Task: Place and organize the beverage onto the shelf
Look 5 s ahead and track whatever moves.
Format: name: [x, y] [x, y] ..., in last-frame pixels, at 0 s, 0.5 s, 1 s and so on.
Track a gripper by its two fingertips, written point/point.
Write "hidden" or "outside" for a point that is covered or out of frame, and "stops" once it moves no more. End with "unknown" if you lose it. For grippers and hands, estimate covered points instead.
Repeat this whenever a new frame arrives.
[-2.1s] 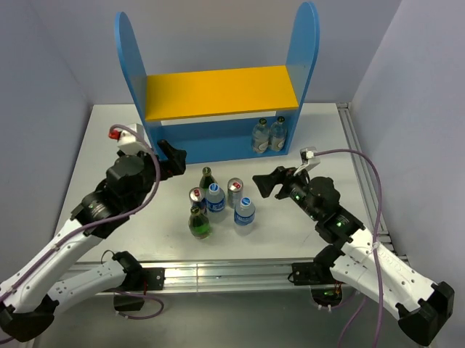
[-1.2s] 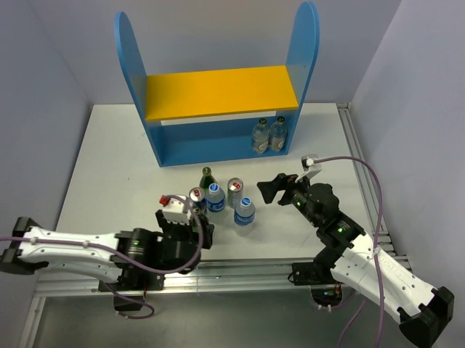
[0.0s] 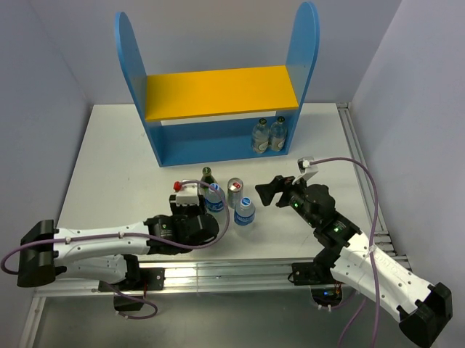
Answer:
green bottle with red label: hidden [182, 141] [173, 111] [165, 87] [163, 85] stops
robot's left gripper: [186, 202]/[199, 202] [176, 152]/[190, 151] [157, 70]/[168, 67] [149, 58]/[158, 56] [138, 63]/[168, 57] [155, 114]/[188, 112] [173, 170]/[199, 173] [188, 172]/[212, 176] [193, 173]/[217, 176] [198, 171]/[206, 171] [197, 154]/[205, 155]

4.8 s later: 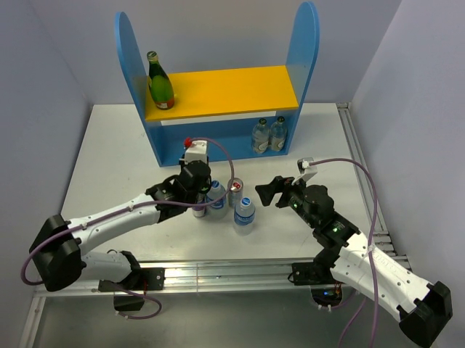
green bottle with yellow label: hidden [204, 116] [194, 94] [191, 80] hidden [190, 78] stops
robot's left gripper: [196, 167]/[204, 168] [198, 109]/[207, 109] [179, 66]/[189, 66] [183, 57]/[192, 57] [169, 54]/[201, 50] [172, 148]/[203, 147] [179, 206]/[206, 205] [182, 205]/[207, 203] [184, 193]/[201, 191] [178, 187]/[192, 185] [167, 150]/[181, 146]

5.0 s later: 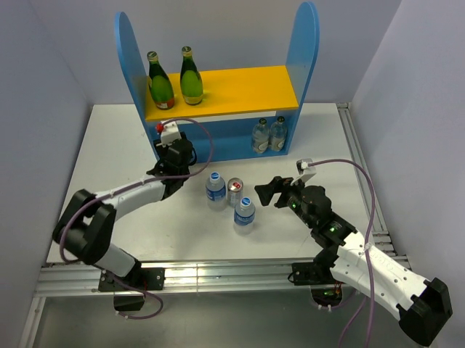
green bottle with red label: [161, 83] [160, 76] stops
robot's left gripper: [167, 149]/[181, 145] [165, 139]/[178, 135] [164, 139]/[177, 134] [163, 138]/[175, 132] [160, 136]/[178, 127] [159, 139]/[180, 130] [168, 136]/[192, 129] [166, 162]/[193, 157] [160, 178]/[187, 174] [152, 184]/[178, 176] [143, 191]/[168, 180]
robot's right gripper: [256, 186]/[275, 184] [255, 188]/[274, 185] [255, 188]/[274, 185] [255, 189]/[274, 186] [254, 189]/[273, 186] [254, 189]/[273, 186] [256, 188]/[275, 185] [263, 190]/[282, 186] [246, 231]/[268, 223] [234, 217]/[258, 211] [240, 204]/[255, 201]

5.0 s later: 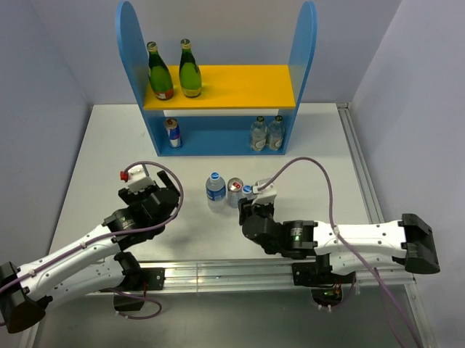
plastic bottle with blue label: [247, 207] [270, 88] [273, 74] [275, 68] stops
plastic bottle with blue label: [216, 191] [216, 191] [216, 191] [216, 191] [216, 191] [216, 191] [216, 191] [216, 191] [216, 191] [215, 182] [205, 116]
robot's right gripper: [240, 202]/[255, 198] [263, 75]/[283, 79] [263, 54]/[280, 57] [266, 57]/[292, 63] [270, 69]/[301, 79] [202, 182]/[228, 173] [193, 184]/[218, 176] [197, 179]/[221, 174] [209, 175]/[219, 173] [208, 173]/[218, 170] [201, 86]/[214, 86]

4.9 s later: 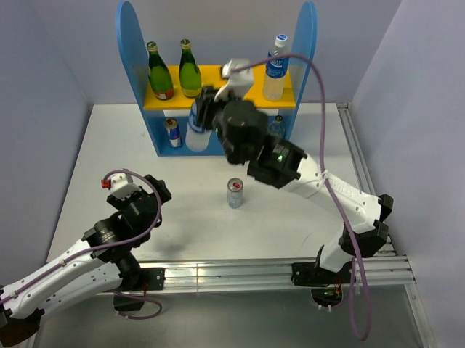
plastic bottle with blue label: [201, 122] [232, 76] [247, 62] [252, 64] [249, 70] stops
robot's left gripper: [138, 194]/[162, 181] [138, 194]/[161, 182] [138, 194]/[161, 182] [138, 194]/[162, 182] [138, 194]/[162, 182] [138, 194]/[162, 182] [170, 194]/[195, 193] [207, 208]/[231, 216] [223, 195]/[247, 201] [229, 186]/[242, 187] [203, 152]/[217, 151]
robot's right gripper: [199, 95]/[212, 94] [232, 40]/[246, 40] [246, 27]/[259, 28] [250, 38]/[262, 39] [244, 40]/[262, 42] [236, 42]/[267, 47] [244, 151]/[273, 152] [267, 190]/[293, 191] [274, 192]/[300, 194] [280, 192]/[305, 194] [280, 194]/[305, 195]

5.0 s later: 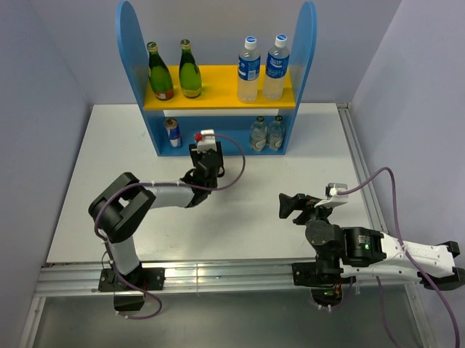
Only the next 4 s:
robot's left gripper: [201, 149]/[215, 148] [185, 143]/[198, 141] [183, 132]/[196, 130] [182, 130]/[197, 128] [175, 142]/[198, 138] [171, 164]/[196, 160] [90, 146]/[114, 138] [96, 161]/[125, 157] [95, 161]/[125, 157]
robot's right gripper: [281, 194]/[306, 195] [285, 193]/[309, 195] [284, 193]/[308, 195] [285, 192]/[309, 195] [285, 192]/[309, 195] [277, 191]/[303, 190] [304, 135]/[332, 136] [311, 144]/[338, 139] [306, 150]/[333, 143]

